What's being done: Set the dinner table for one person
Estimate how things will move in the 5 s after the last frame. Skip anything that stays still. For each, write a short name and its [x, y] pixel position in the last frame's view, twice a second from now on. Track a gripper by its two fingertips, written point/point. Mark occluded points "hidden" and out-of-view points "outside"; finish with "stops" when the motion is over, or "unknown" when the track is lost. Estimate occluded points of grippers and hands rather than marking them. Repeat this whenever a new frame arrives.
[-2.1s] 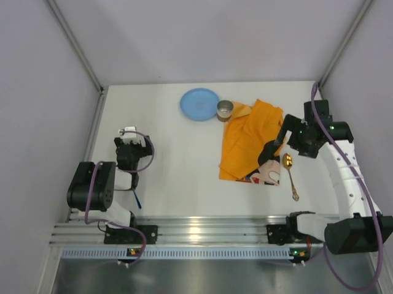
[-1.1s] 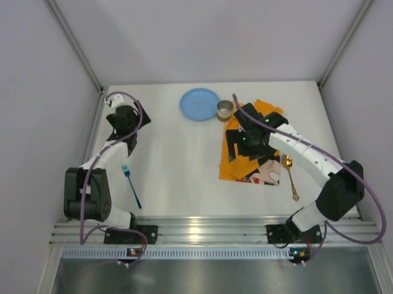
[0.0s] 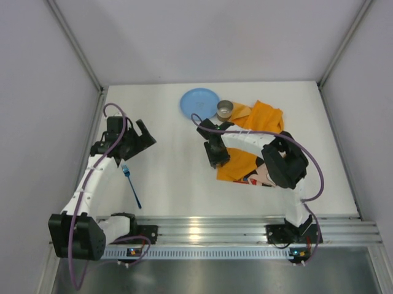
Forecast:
orange Mickey Mouse placemat: [250, 146] [249, 146] [250, 146] [250, 146] [250, 146] [251, 147] [253, 147] [252, 147] [253, 147] [250, 150] [222, 162]
robot's left gripper: [137, 152]/[155, 141] [137, 152]/[155, 142] [140, 153]/[158, 144] [166, 154]/[186, 149] [194, 162]/[213, 162] [223, 169]/[238, 171] [227, 171]/[237, 172] [211, 169]/[225, 172] [220, 176]/[228, 178] [229, 178]/[229, 178] [169, 166]/[169, 166]
robot's right gripper: [215, 167]/[221, 165] [219, 165]/[220, 165] [221, 163]/[222, 162] [225, 167]/[225, 167] [238, 154]/[238, 154] [275, 158]/[275, 158] [284, 156]/[285, 156] [284, 156]/[284, 156] [286, 158]/[286, 158] [286, 160]/[286, 160] [280, 159]/[280, 159]

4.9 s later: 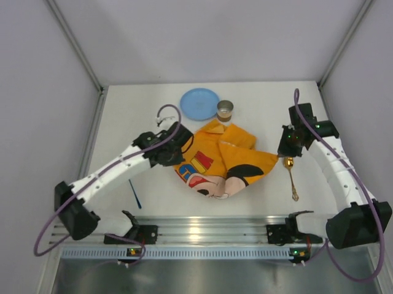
orange Mickey Mouse placemat: [223, 161] [214, 162] [208, 120] [201, 136] [204, 162] [204, 165] [204, 165] [208, 165] [216, 164] stops
robot's left gripper: [177, 161]/[177, 161] [155, 166]/[155, 166] [164, 83]/[164, 83] [137, 137]/[137, 137] [151, 185]/[151, 185] [142, 176]/[160, 161] [146, 157]/[164, 144] [155, 147]/[173, 137] [152, 145]/[170, 135] [155, 145]/[174, 136] [149, 131]/[168, 122]
robot's right gripper: [280, 155]/[280, 155] [283, 152]/[283, 152] [262, 79]/[262, 79] [280, 142]/[280, 142] [275, 186]/[275, 186] [270, 180]/[289, 193] [254, 146]/[255, 146] [245, 137]/[245, 137] [263, 140]/[263, 140] [264, 140]/[265, 140] [229, 99]/[246, 105]

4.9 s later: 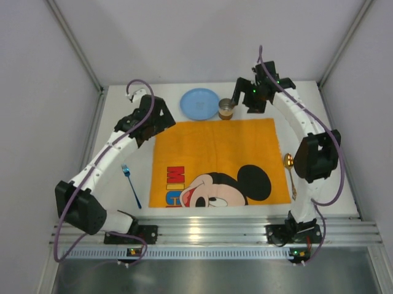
blue plate: [200, 104] [200, 104] [199, 104] [199, 104] [199, 104] [199, 104] [199, 104] [199, 104] [205, 104] [206, 95] [215, 148]
metal cup: [227, 109] [227, 109] [227, 109] [260, 105] [260, 133] [260, 130] stops
robot's left gripper: [149, 131]/[169, 121] [147, 133]/[168, 125] [148, 131]/[169, 125] [159, 133]/[179, 129] [178, 123]/[196, 119] [180, 121]/[197, 116] [174, 116]/[190, 111] [174, 118]/[188, 112] [188, 111]/[188, 111] [188, 103]/[188, 103] [196, 144]/[196, 144]
robot's right gripper: [230, 106]/[248, 112] [229, 103]/[245, 108] [234, 111]/[234, 111] [271, 98]/[271, 98] [269, 136]/[269, 136] [258, 128]/[277, 135] [283, 109]/[306, 119] [304, 138]/[328, 150] [305, 146]/[329, 159] [299, 146]/[323, 157] [299, 152]/[323, 165]

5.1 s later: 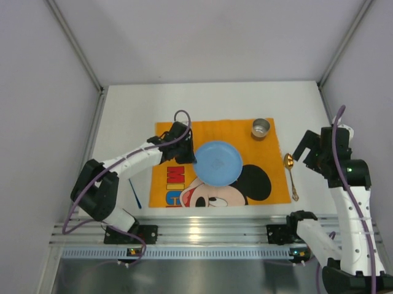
gold spoon: [291, 176] [291, 176] [291, 176] [291, 176] [291, 176] [290, 176] [291, 171] [295, 160] [284, 160] [263, 165] [255, 169]
robot's left gripper: [195, 161]/[195, 161] [196, 164]/[196, 164] [185, 166]/[204, 163] [182, 157]/[202, 155] [176, 155]/[195, 153] [177, 155]/[195, 153] [176, 159]/[194, 157] [175, 159]/[194, 156] [181, 152]/[200, 148] [174, 149]/[194, 144] [154, 163]/[175, 155]
robot's right gripper: [297, 154]/[322, 166] [296, 162]/[321, 173] [284, 171]/[303, 182] [293, 177]/[300, 180] [293, 172]/[298, 175] [291, 168]/[297, 170] [288, 171]/[293, 173] [292, 168]/[292, 168] [303, 137]/[303, 137] [260, 162]/[260, 162] [254, 163]/[254, 163]

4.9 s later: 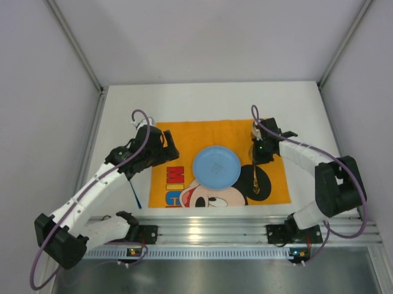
blue fork: [131, 186] [131, 186] [131, 186] [132, 182] [133, 176] [134, 170] [135, 168] [135, 167] [136, 165] stops
robot's left gripper: [157, 160]/[178, 153] [146, 167]/[167, 158] [120, 179]/[134, 164] [125, 187]/[136, 174] [124, 180]/[129, 173] [126, 161]/[128, 159] [124, 165]/[130, 159] [128, 169]/[134, 164] [128, 165]/[134, 160] [131, 165]/[137, 160] [132, 158]/[135, 156]
robot's right gripper: [254, 163]/[254, 163] [248, 161]/[261, 161] [254, 150]/[268, 151] [258, 158]/[272, 159] [260, 162]/[273, 162] [262, 164]/[275, 164] stops

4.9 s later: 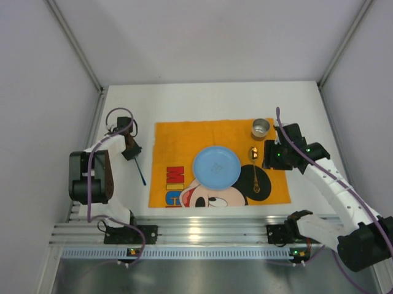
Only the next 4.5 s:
blue fork: [137, 164] [137, 160] [137, 154] [174, 157] [183, 170] stops
robot's left gripper: [133, 158]/[136, 156] [133, 155]/[133, 155] [128, 142]/[128, 142] [174, 146]/[174, 146] [183, 160]/[183, 160] [178, 154]/[187, 153] [163, 121]/[186, 118] [143, 155]/[165, 157] [129, 156]/[149, 155] [128, 145]/[147, 143]
robot's right gripper: [264, 166]/[275, 166] [263, 166]/[275, 166] [259, 166]/[277, 166] [258, 163]/[279, 164] [265, 171]/[287, 173] [267, 172]/[290, 174] [269, 129]/[292, 127] [261, 171]/[279, 174] [265, 172]/[283, 173] [264, 173]/[283, 172]

